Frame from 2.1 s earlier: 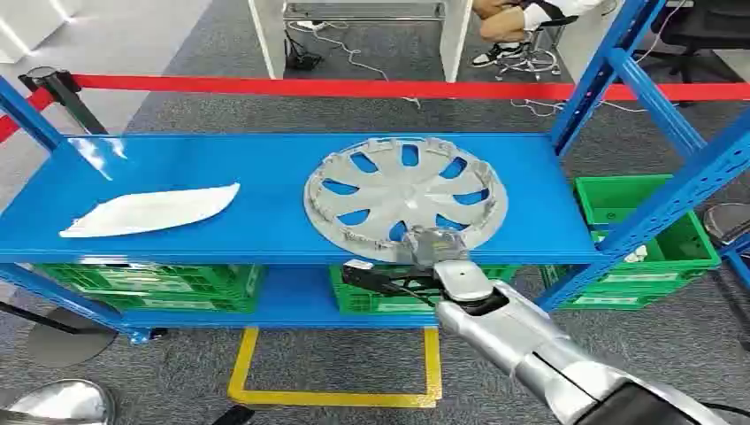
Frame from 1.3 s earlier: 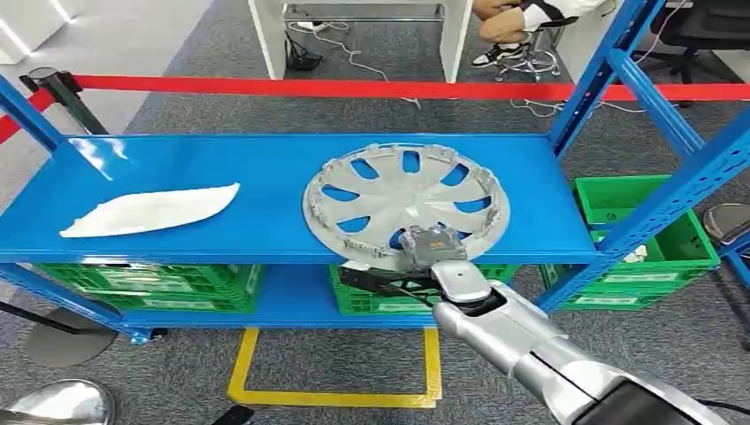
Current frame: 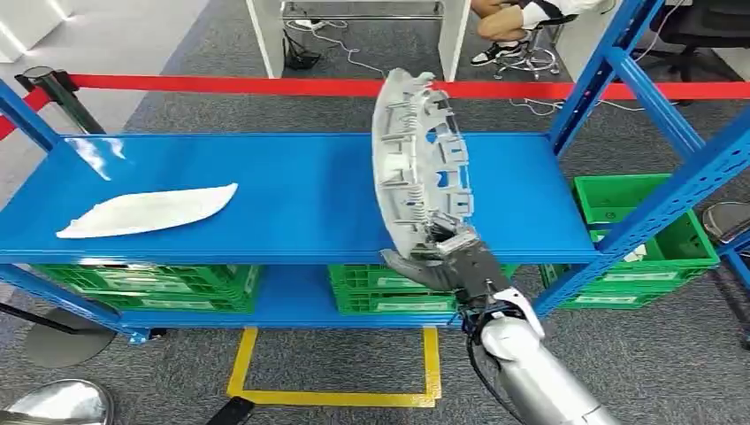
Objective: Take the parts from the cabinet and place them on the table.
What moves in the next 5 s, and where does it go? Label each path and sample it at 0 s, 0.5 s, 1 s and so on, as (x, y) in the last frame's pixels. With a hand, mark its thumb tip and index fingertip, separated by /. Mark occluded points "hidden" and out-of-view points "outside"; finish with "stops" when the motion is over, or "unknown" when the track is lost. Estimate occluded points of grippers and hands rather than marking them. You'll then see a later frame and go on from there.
silver plastic hubcap: (420, 167) (492, 168) (507, 160) (518, 147) (528, 134) (529, 131) (526, 135) (520, 137) (515, 137) (540, 124) (534, 129)
right robot hand: (382, 254)/(408, 216) (420, 245)/(438, 210) (428, 234)/(445, 187) (437, 252)/(447, 191) (445, 278)/(448, 201) (447, 293)/(446, 209) (448, 302)/(446, 218) (447, 306)/(441, 222) (444, 303)/(436, 220) (452, 286)/(454, 204) (452, 290)/(452, 209)

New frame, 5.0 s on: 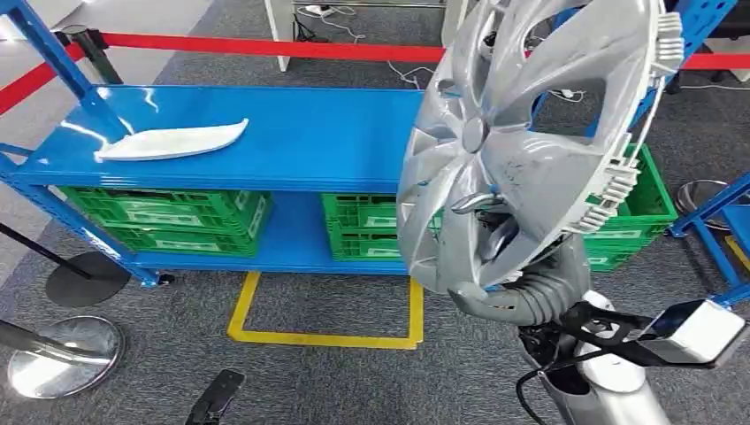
silver plastic hubcap: (534, 129) (559, 143) (551, 146) (559, 145) (567, 142) (592, 141) (598, 140) (604, 140) (597, 140) (597, 140) (609, 141)
right robot hand: (452, 290)/(452, 209) (471, 297)/(475, 218) (466, 303)/(470, 224) (471, 301)/(477, 223) (480, 295)/(486, 218) (496, 290)/(507, 214) (496, 292)/(509, 216) (497, 294)/(511, 218) (492, 298)/(503, 222) (492, 301)/(504, 224) (497, 299)/(514, 222)

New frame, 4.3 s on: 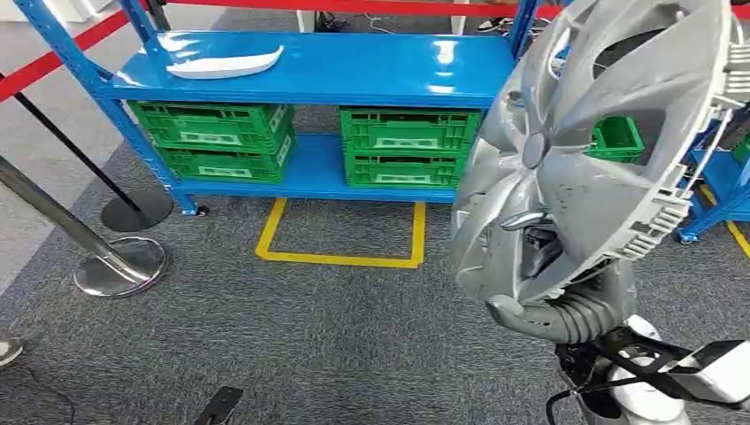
silver plastic hubcap: (593, 140) (604, 140) (616, 141) (627, 142) (620, 143) (631, 140) (639, 150) (646, 154) (655, 155) (658, 153) (685, 150)
right robot hand: (490, 302)/(500, 224) (495, 300)/(510, 223) (501, 298)/(520, 221) (506, 296)/(530, 220) (505, 301)/(527, 223) (512, 299)/(537, 220) (527, 318)/(548, 234) (536, 325)/(559, 241) (544, 327)/(570, 244) (552, 318)/(579, 237) (577, 308)/(611, 229)

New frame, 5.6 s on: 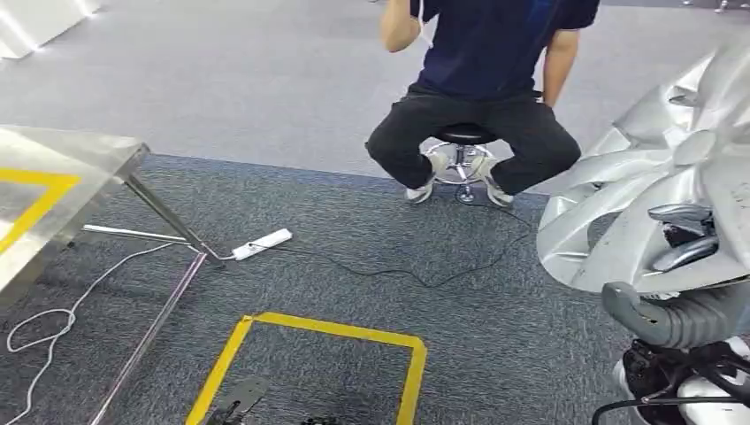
silver plastic hubcap: (716, 144) (717, 141) (717, 136) (717, 140) (720, 141) (714, 143) (714, 144) (711, 146) (717, 159) (741, 176) (748, 194)
right robot hand: (608, 289)/(648, 212) (609, 289)/(649, 210) (607, 278)/(649, 201) (608, 284)/(649, 208) (608, 279)/(650, 204) (606, 281)/(645, 206) (609, 283)/(648, 209) (604, 282)/(643, 208) (596, 284)/(637, 214) (625, 289)/(671, 222) (642, 292)/(694, 225)

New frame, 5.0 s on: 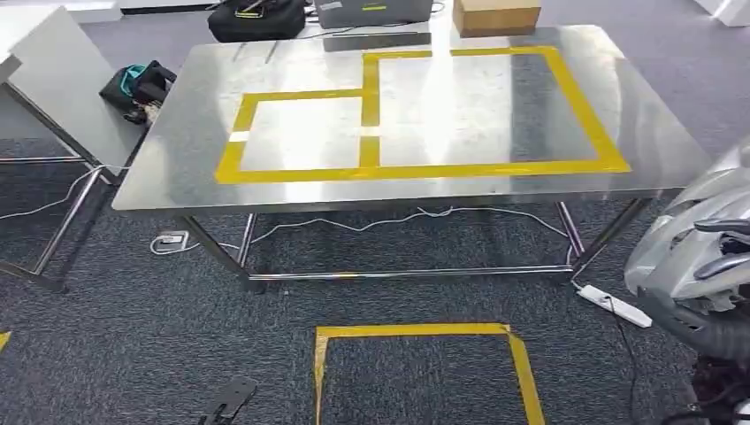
silver plastic hubcap: (748, 194) (746, 195) (746, 198) (745, 201) (748, 205) (748, 207) (748, 247) (748, 252) (666, 247) (686, 240) (658, 236)
right robot hand: (642, 292)/(694, 225) (635, 301)/(682, 230) (632, 303)/(677, 234) (629, 304)/(674, 236) (629, 298)/(675, 236) (623, 297)/(669, 235) (659, 296)/(711, 241) (686, 289)/(729, 247) (698, 299)/(706, 276) (685, 297)/(691, 278) (642, 285)/(645, 265)

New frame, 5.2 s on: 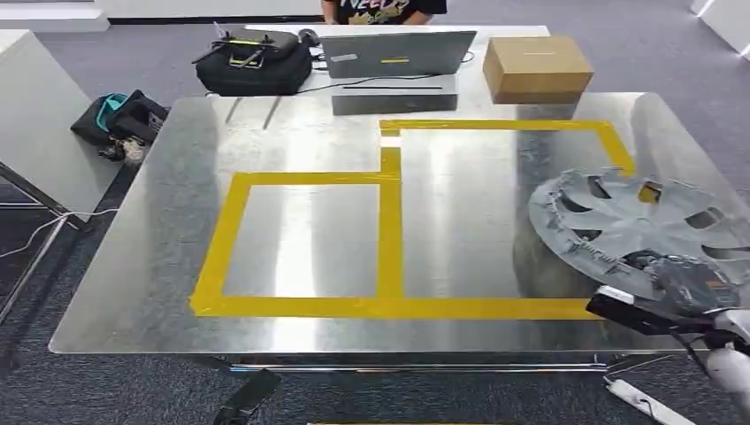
silver plastic hubcap: (647, 235) (546, 222) (531, 221) (529, 222) (546, 214) (547, 214) (550, 214) (539, 202) (536, 189) (539, 172) (526, 154)
right robot hand: (625, 281)/(626, 259) (533, 270)/(531, 249) (518, 270)/(514, 249) (517, 272)/(512, 248) (518, 263)/(536, 221) (538, 263)/(571, 198) (614, 279)/(675, 197) (648, 294)/(697, 213) (666, 303)/(708, 223) (661, 303)/(702, 226) (656, 305)/(696, 228)

